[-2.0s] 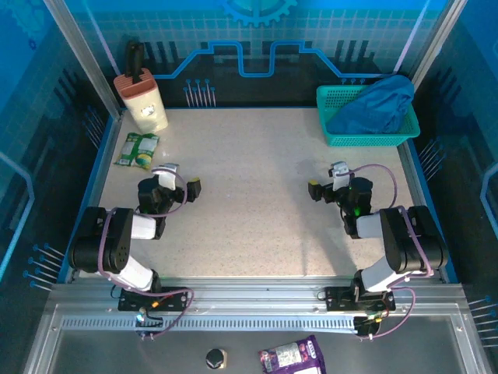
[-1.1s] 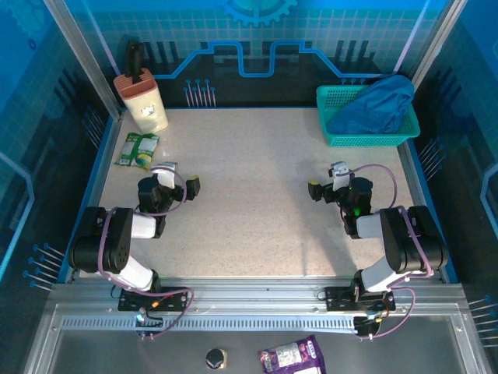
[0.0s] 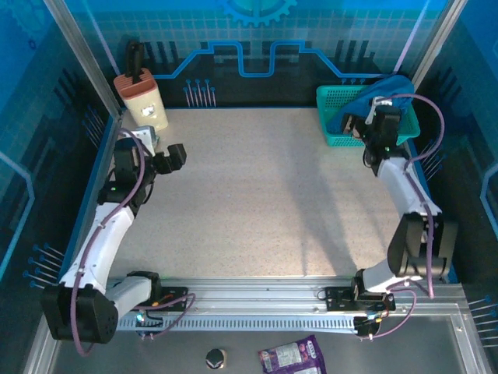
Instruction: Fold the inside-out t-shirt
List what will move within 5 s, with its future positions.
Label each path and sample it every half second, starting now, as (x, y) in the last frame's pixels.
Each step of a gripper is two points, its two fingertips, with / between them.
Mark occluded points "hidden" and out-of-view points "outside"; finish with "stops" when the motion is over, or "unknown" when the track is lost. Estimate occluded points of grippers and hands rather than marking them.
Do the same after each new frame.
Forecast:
blue t-shirt: (374, 108) (374, 108) (374, 108) (374, 108) (353, 103) (314, 144) (314, 144) (314, 144) (312, 144) (307, 146) (239, 149)
robot's left gripper: (152, 153)/(179, 148) (153, 166)/(181, 164) (155, 168)/(182, 165) (155, 169)/(183, 167) (160, 166)/(184, 161) (170, 150)/(191, 143) (188, 154)/(209, 148) (195, 161)/(216, 156) (195, 164)/(216, 159) (187, 161)/(210, 157) (183, 157)/(207, 154)
robot's right gripper: (349, 118)/(375, 124) (366, 110)/(384, 121) (367, 105)/(380, 118) (368, 102)/(369, 102) (357, 54)/(357, 55) (304, 41)/(304, 41) (300, 107)/(307, 108) (324, 152)/(337, 163) (326, 150)/(326, 150) (287, 102)/(288, 102) (254, 75)/(255, 75)

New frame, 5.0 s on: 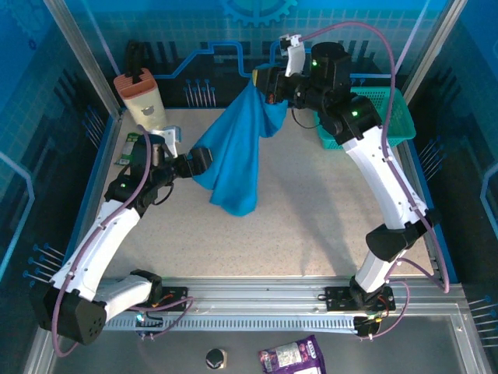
blue t-shirt: (239, 149) (268, 178) (268, 178) (268, 176) (268, 173) (268, 163) (275, 156) (265, 188) stops
robot's left gripper: (183, 157)/(207, 154) (194, 169)/(215, 165) (221, 204)/(235, 199) (229, 198)/(241, 193) (236, 182)/(238, 181) (217, 150)/(218, 150) (176, 112)/(176, 112) (182, 151)/(189, 149) (185, 161)/(193, 157) (188, 188)/(196, 183) (190, 188)/(197, 183)
robot's right gripper: (254, 75)/(255, 75) (304, 139)/(305, 139) (306, 156)/(307, 156) (297, 159)/(297, 159) (296, 156)/(297, 156) (318, 134)/(319, 134) (354, 100)/(355, 100) (287, 121)/(295, 120) (249, 175)/(257, 171) (227, 213)/(233, 208) (227, 218)/(234, 212)

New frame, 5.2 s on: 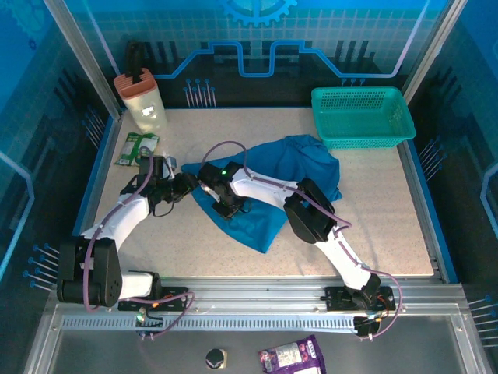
blue t-shirt: (265, 187) (264, 186) (264, 185) (265, 185) (265, 185) (264, 186) (268, 187) (280, 188) (273, 191) (254, 181) (243, 171)
robot's left gripper: (191, 188)/(198, 183) (194, 188)/(200, 182) (198, 190)/(204, 184) (201, 192)/(207, 187) (226, 193)/(231, 189) (254, 184)/(260, 180) (279, 188)/(289, 188) (287, 194)/(300, 199) (267, 199)/(267, 199) (249, 163)/(250, 163) (243, 166)/(244, 166)
robot's right gripper: (229, 217)/(233, 213) (228, 207)/(229, 206) (224, 202)/(226, 200) (226, 200)/(226, 199) (221, 174)/(221, 174) (212, 160)/(213, 160) (197, 146)/(198, 146) (214, 145)/(214, 145) (298, 146)/(299, 146) (320, 173)/(320, 173) (315, 187)/(316, 187)

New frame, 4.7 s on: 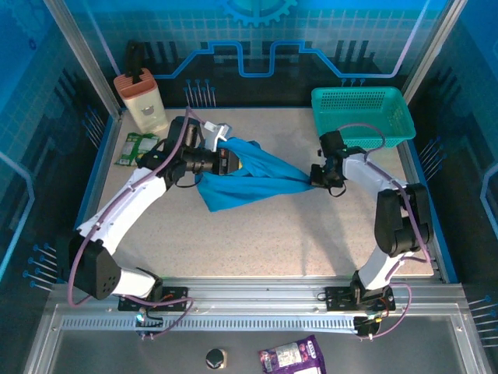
blue t-shirt: (246, 174) (241, 169) (237, 165) (243, 174) (248, 181) (248, 182) (250, 187) (255, 188) (259, 189) stops
robot's left gripper: (242, 162)/(243, 162) (234, 155)/(235, 155) (209, 133)/(209, 132) (216, 127)/(216, 126) (232, 134)/(233, 134) (232, 132)/(232, 132) (217, 147)/(226, 141) (207, 195)/(218, 188) (197, 203)/(204, 198) (205, 202)/(208, 200) (210, 204)/(213, 203)
robot's right gripper: (317, 184)/(318, 184) (318, 201)/(319, 201) (318, 197)/(319, 197) (312, 177)/(322, 177) (224, 172)/(236, 166) (207, 168)/(212, 167) (271, 148)/(271, 148) (318, 174)/(319, 174) (323, 173)/(324, 173) stops

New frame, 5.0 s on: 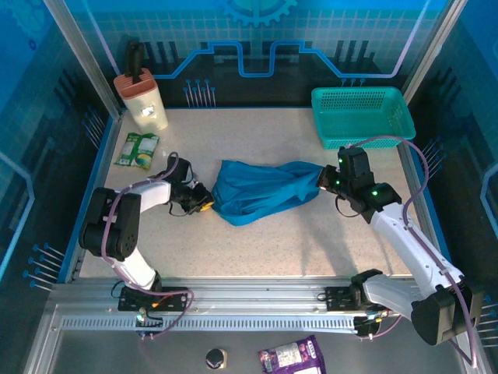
blue t-shirt: (261, 189) (261, 171) (262, 153) (266, 118) (258, 151) (260, 121) (263, 154) (265, 185) stops
robot's left gripper: (210, 205)/(213, 203) (212, 205)/(212, 205) (176, 137)/(176, 137) (128, 92)/(128, 91) (150, 68)/(150, 68) (183, 69)/(183, 69) (174, 140)/(174, 140) (171, 189)/(179, 184) (198, 176)/(206, 172) (200, 178)/(208, 174) (197, 160)/(205, 158)
robot's right gripper: (324, 174)/(324, 174) (324, 173)/(324, 174) (360, 118)/(360, 118) (413, 95)/(414, 95) (393, 94)/(393, 94) (369, 103)/(369, 103) (363, 159)/(363, 159) (335, 193)/(344, 198) (297, 159)/(307, 160) (291, 147)/(299, 149) (292, 149)/(292, 150)

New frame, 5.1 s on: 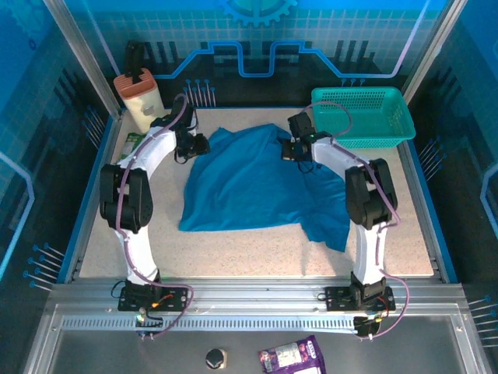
blue t-shirt: (265, 185) (266, 194) (268, 203) (268, 209) (268, 206) (268, 199) (271, 166) (267, 181) (265, 190) stops
robot's left gripper: (198, 154)/(206, 152) (223, 153)/(231, 152) (253, 161)/(262, 165) (250, 156)/(255, 160) (238, 155)/(238, 155) (218, 130)/(218, 130) (180, 102)/(180, 102) (185, 201)/(189, 198) (186, 205)/(196, 204) (186, 215)/(199, 216) (192, 211)/(207, 213)
robot's right gripper: (289, 154)/(289, 154) (287, 214)/(288, 214) (309, 223)/(310, 223) (310, 220)/(311, 220) (318, 214)/(318, 214) (336, 182)/(337, 182) (358, 144)/(358, 144) (335, 203)/(341, 205) (321, 194)/(330, 194) (294, 201)/(303, 201) (285, 211)/(296, 212)

